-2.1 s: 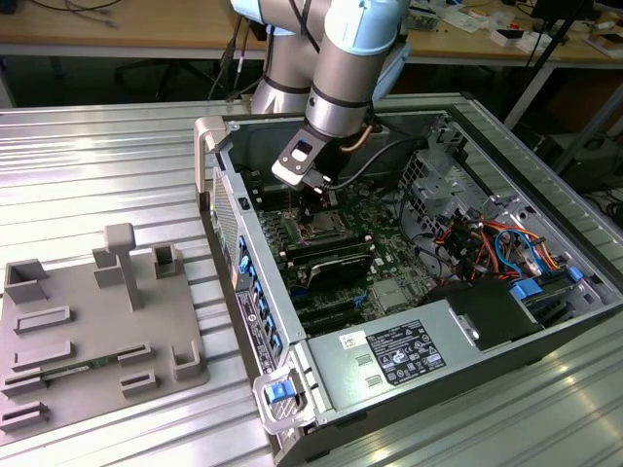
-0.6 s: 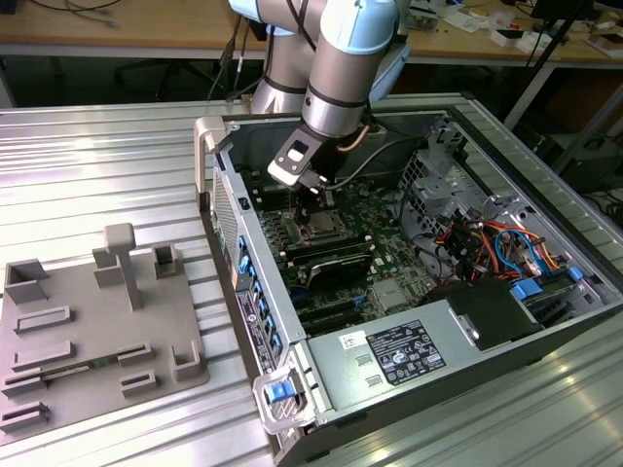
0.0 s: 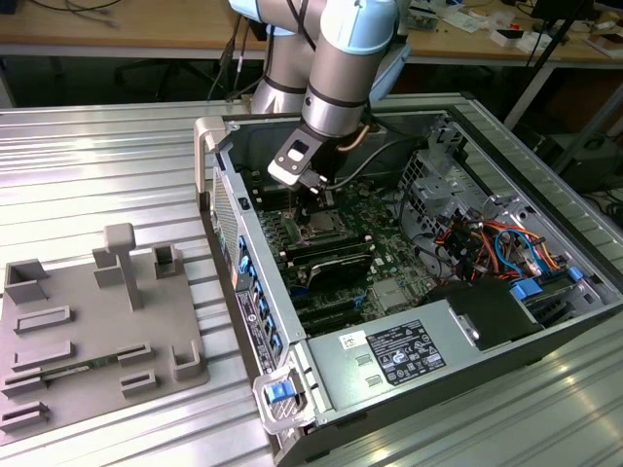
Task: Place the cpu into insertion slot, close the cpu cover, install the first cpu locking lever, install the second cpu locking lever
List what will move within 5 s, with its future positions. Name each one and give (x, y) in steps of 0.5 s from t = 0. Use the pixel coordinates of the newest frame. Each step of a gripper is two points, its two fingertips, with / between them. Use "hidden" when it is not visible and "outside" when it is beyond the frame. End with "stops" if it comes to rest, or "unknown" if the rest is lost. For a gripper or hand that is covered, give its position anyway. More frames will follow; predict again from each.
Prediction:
gripper: (304, 217)/(304, 216) (305, 215)/(305, 215) (308, 214)/(308, 214) (322, 212)/(322, 211) (324, 211)/(324, 211) (325, 208)/(325, 208) (327, 203)/(327, 203) (326, 197)/(326, 196) (323, 195)/(323, 195) (322, 192)/(322, 192) (321, 191)/(321, 190)

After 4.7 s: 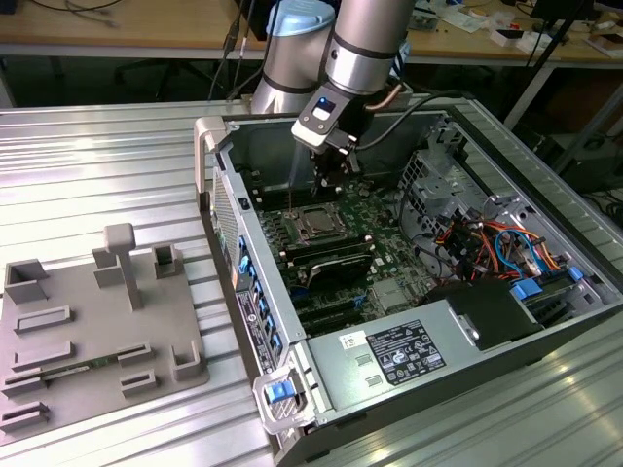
gripper: (322, 190)/(322, 190) (320, 191)/(320, 191) (321, 191)/(321, 191) (321, 191)/(321, 191) (321, 191)/(321, 191) (322, 191)/(321, 190) (322, 190)/(321, 190) (317, 191)/(316, 191) (311, 192)/(310, 192) stops

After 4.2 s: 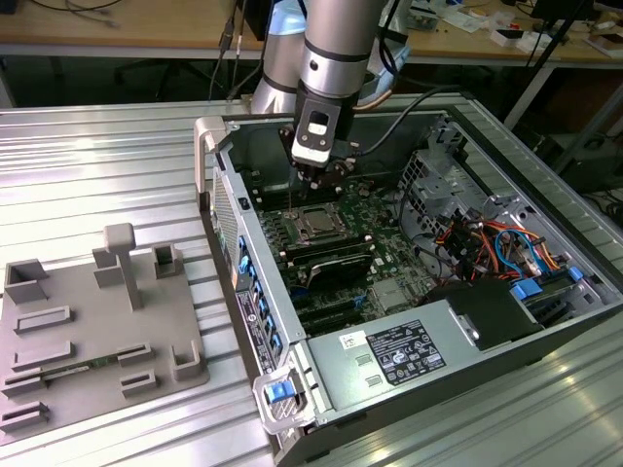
gripper: (310, 192)/(310, 192) (309, 192)/(309, 192) (309, 192)/(309, 192) (307, 193)/(306, 192) (306, 193)/(306, 193) (306, 193)/(306, 193) (298, 194)/(298, 194) (292, 195)/(291, 195) (291, 195)/(291, 195) (284, 195)/(284, 195) (283, 193)/(282, 193)

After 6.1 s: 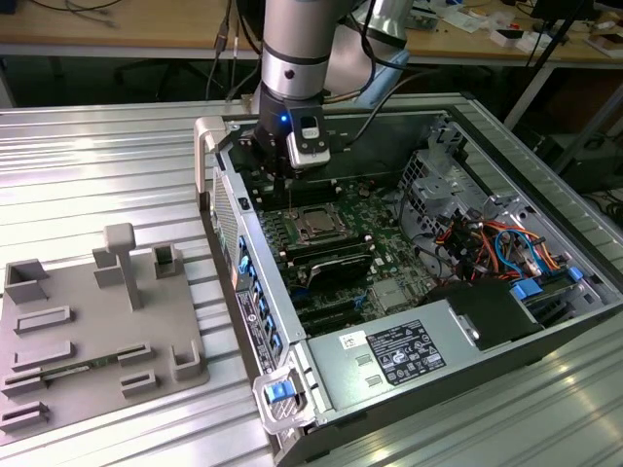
thin metal cpu locking lever: (290, 198) (292, 198) (294, 199) (296, 200) (298, 201) stops
gripper: (281, 189)/(281, 188) (286, 188)/(285, 188) (292, 188)/(292, 188) (299, 188)/(298, 188) (306, 187)/(306, 187) (311, 188)/(310, 188) stops

